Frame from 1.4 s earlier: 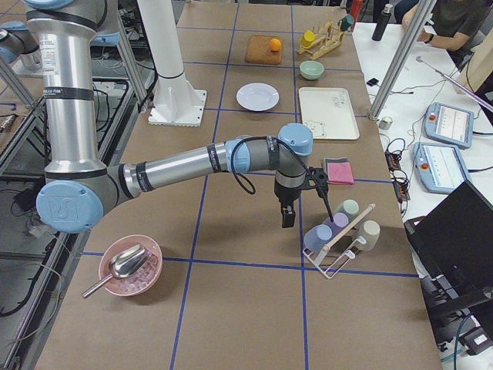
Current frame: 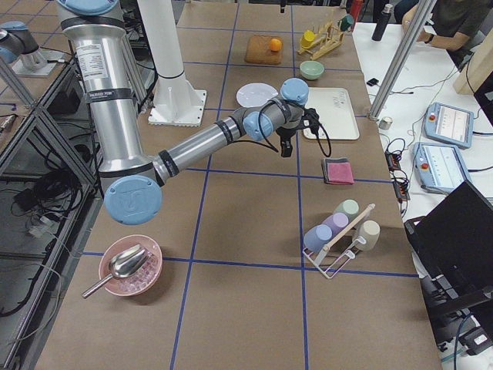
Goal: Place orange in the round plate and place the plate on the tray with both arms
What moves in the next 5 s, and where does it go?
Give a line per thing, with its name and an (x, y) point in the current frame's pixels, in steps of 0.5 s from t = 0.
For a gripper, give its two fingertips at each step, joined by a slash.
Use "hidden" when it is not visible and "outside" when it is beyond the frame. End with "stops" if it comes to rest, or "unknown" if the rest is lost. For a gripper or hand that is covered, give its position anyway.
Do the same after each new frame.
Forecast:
orange: (275, 45) (275, 45) (275, 45) (275, 45) (275, 45) (275, 45) (276, 45) (275, 48) (269, 60) (262, 73) hidden
left gripper: (286, 157)/(287, 153) (282, 143)/(283, 138) (278, 128)/(279, 123) (273, 119)/(274, 114) (267, 117)/(268, 112) (263, 116)/(264, 111) (262, 115)/(263, 110) (261, 114)/(262, 109) (258, 112)/(258, 107) (254, 111)/(254, 105) (253, 110)/(253, 104)
right gripper: (282, 13)/(282, 10) (284, 23)/(284, 19) (286, 33)/(286, 28) (285, 41)/(285, 35) (280, 47)/(280, 40) (278, 49)/(278, 42) (279, 49)/(279, 42) (279, 52)/(279, 46) (273, 64)/(273, 58) (267, 76)/(267, 70) (266, 75)/(266, 68)

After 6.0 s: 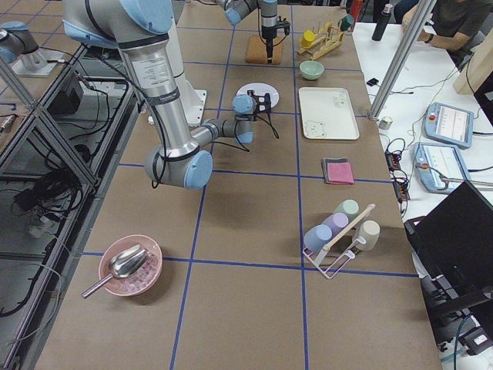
orange: hidden hidden hidden hidden hidden hidden (284, 78) (303, 86) (322, 94) (329, 99) (329, 103)
white round plate: (257, 96) (257, 96) (257, 94) (259, 91) (266, 87) (273, 83) (281, 80) (299, 89) (318, 98) (325, 104) (325, 108)
left gripper: (250, 108)/(250, 103) (251, 108)/(251, 104) (251, 105)/(251, 102) (252, 101)/(252, 98) (258, 96)/(258, 93) (264, 90)/(264, 87) (272, 86)/(272, 82) (289, 92)/(289, 89) (307, 98)/(307, 95) (312, 104)/(313, 101) (309, 111)/(311, 106)
right gripper: (270, 63)/(270, 57) (270, 63)/(270, 56) (271, 62)/(271, 56) (271, 60)/(271, 54) (272, 54)/(272, 48) (273, 47)/(273, 42) (274, 41)/(274, 36) (276, 39)/(276, 33) (277, 36)/(277, 31) (278, 34)/(278, 29) (278, 32)/(278, 27)

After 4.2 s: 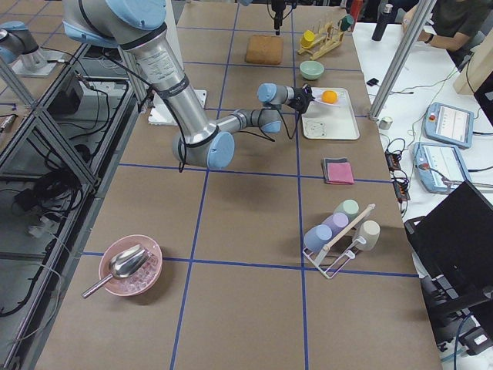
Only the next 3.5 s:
orange: (330, 97) (329, 101) (329, 105) (327, 108) (322, 109) stops
white round plate: (325, 101) (325, 106) (325, 110) stops
left gripper: (313, 100)/(314, 97) (311, 107)/(312, 103) (308, 113)/(310, 109) (306, 120)/(308, 115) (304, 128)/(304, 124) (295, 160)/(295, 156) (286, 191)/(286, 187) (277, 223)/(277, 218)
right gripper: (277, 35)/(277, 30) (278, 33)/(278, 28) (278, 31)/(278, 27) (279, 27)/(279, 22) (277, 12)/(277, 8) outside outside outside

